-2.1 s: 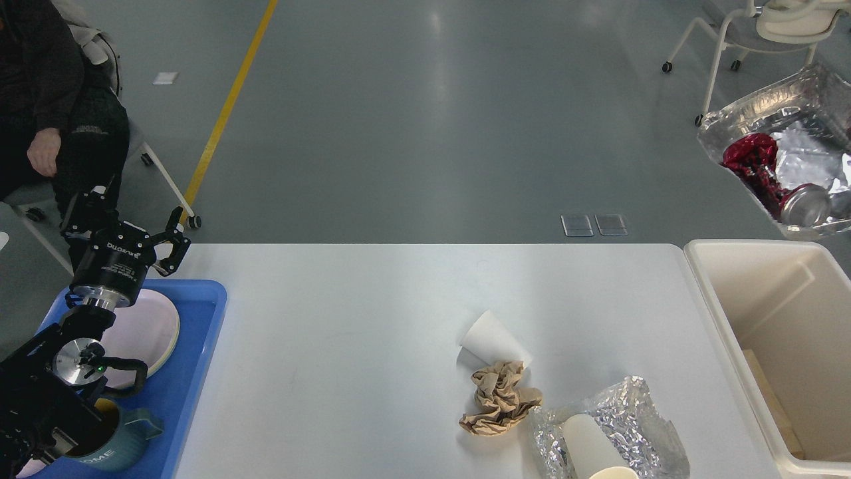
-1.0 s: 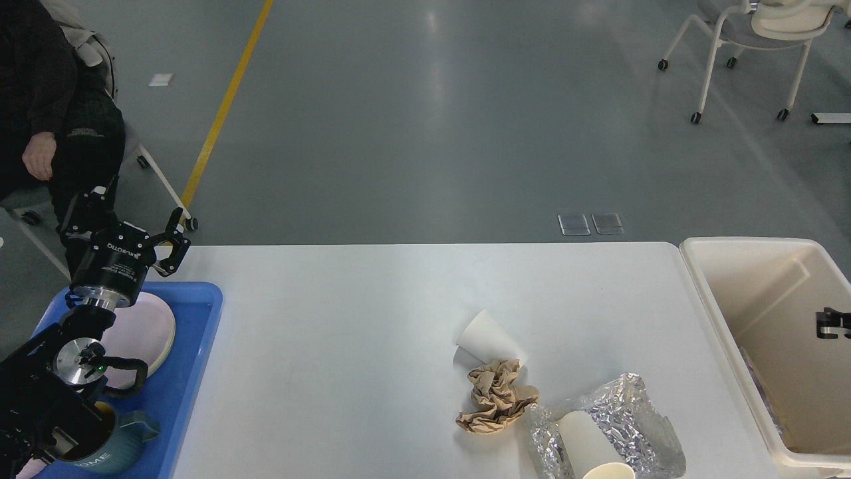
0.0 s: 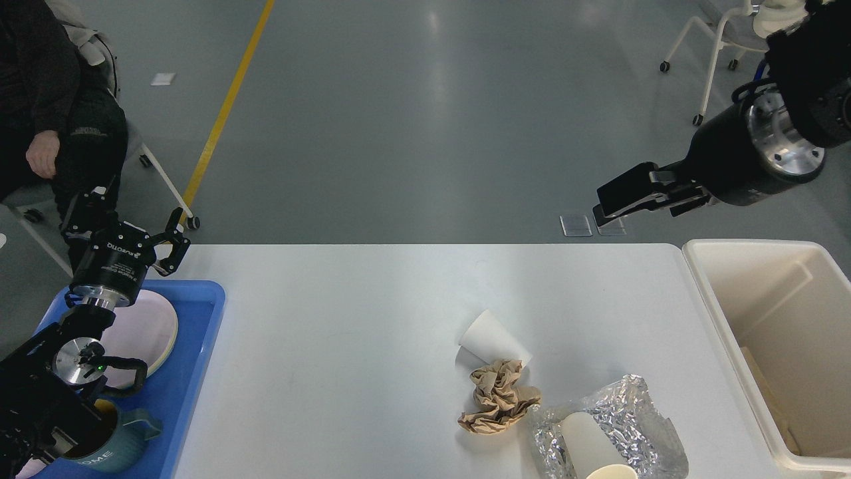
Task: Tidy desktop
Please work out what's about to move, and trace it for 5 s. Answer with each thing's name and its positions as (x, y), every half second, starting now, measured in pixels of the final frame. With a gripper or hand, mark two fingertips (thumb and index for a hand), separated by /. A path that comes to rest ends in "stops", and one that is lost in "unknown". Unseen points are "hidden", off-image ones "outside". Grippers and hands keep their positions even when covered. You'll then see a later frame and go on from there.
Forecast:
white paper cup: (495, 343) (495, 343) (495, 343) (495, 343) (488, 338) (551, 231) (699, 117) (832, 242) hidden hidden hidden
human hand: (55, 166)/(49, 178) (53, 166)/(48, 178) (53, 166)/(48, 178) (53, 166)/(48, 178) (51, 166)/(45, 178) (48, 165)/(43, 177) (43, 164)/(38, 176) (27, 166)/(22, 177) (13, 166)/(7, 177) outside outside
robot's right gripper: (592, 219)/(659, 209) (467, 314)/(511, 292) (456, 332)/(499, 313) (466, 338)/(509, 321) (488, 341)/(488, 341) (558, 224)/(558, 224) (699, 133)/(699, 133) (813, 277)/(838, 275) (774, 340)/(834, 340) (731, 232)/(793, 233) (623, 233)/(693, 231)

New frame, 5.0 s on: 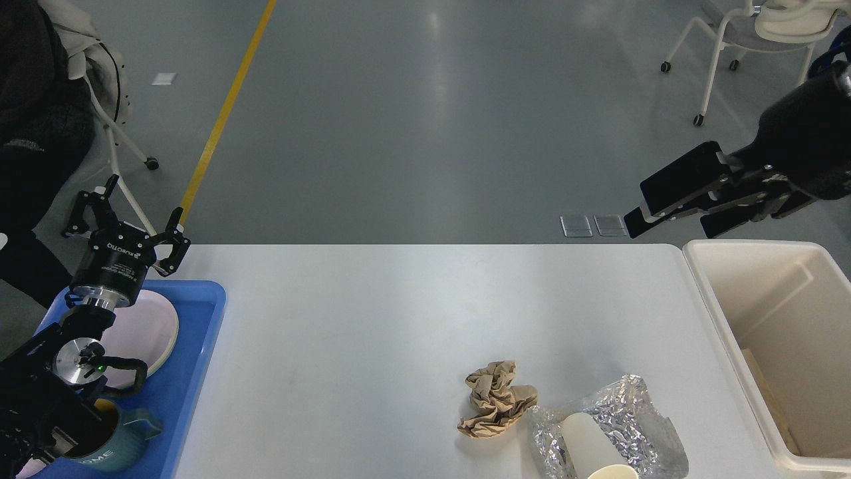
white paper cup: (597, 454) (597, 454) (597, 454) (597, 454) (591, 452) (575, 393) (587, 331) (655, 316) (728, 379) (748, 383) (780, 386)
crinkled foil sheet: (612, 436) (612, 436) (612, 436) (611, 437) (606, 435) (629, 371) (677, 278) (748, 270) (790, 339) (801, 355) (826, 353)
robot's right gripper: (624, 234)/(693, 232) (652, 363)/(706, 348) (629, 408)/(676, 393) (625, 409)/(644, 402) (633, 412)/(633, 412) (682, 325)/(682, 325) (732, 227)/(732, 227) (813, 232)/(813, 232) (836, 318)/(836, 318) outside outside

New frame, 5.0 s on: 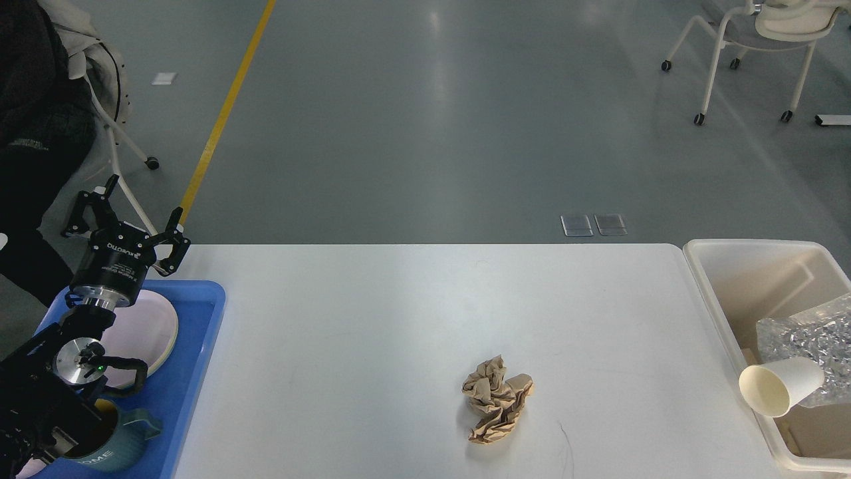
crinkled foil sheet: (827, 353) (785, 394) (793, 395) stops
crumpled brown paper: (497, 399) (497, 399) (497, 399) (497, 399) (497, 399) (497, 399) (498, 404) (499, 411) (575, 330) (677, 237) (825, 204)
robot's right gripper: outside outside (792, 233)/outside (637, 238)/(703, 228) (570, 281)/(638, 261) (512, 365)/(562, 350) (480, 401)/(530, 391) (474, 405)/(512, 400) (550, 342)/(550, 342) (674, 211)/(674, 211) outside

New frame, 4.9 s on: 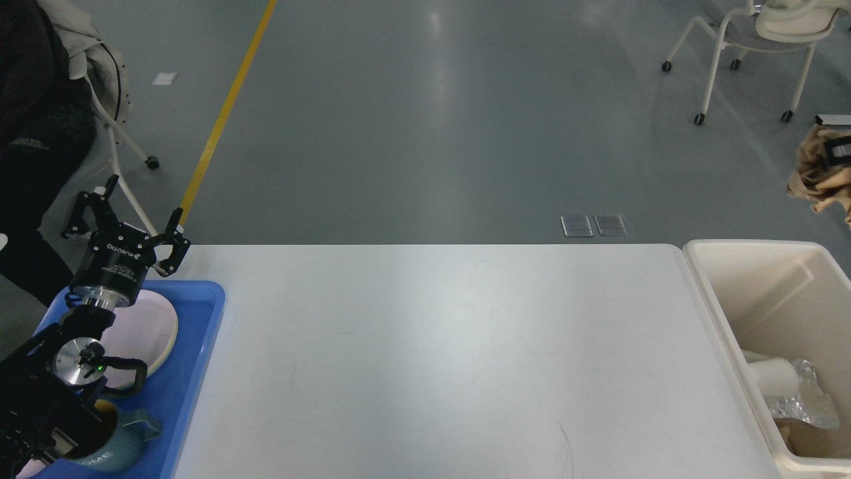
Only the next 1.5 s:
crumpled brown paper: (830, 174) (811, 299) (785, 322) hidden
robot's right gripper: (837, 159)/(837, 159) (810, 282)/(837, 283) (781, 294)/(843, 302) (787, 152)/(807, 196)

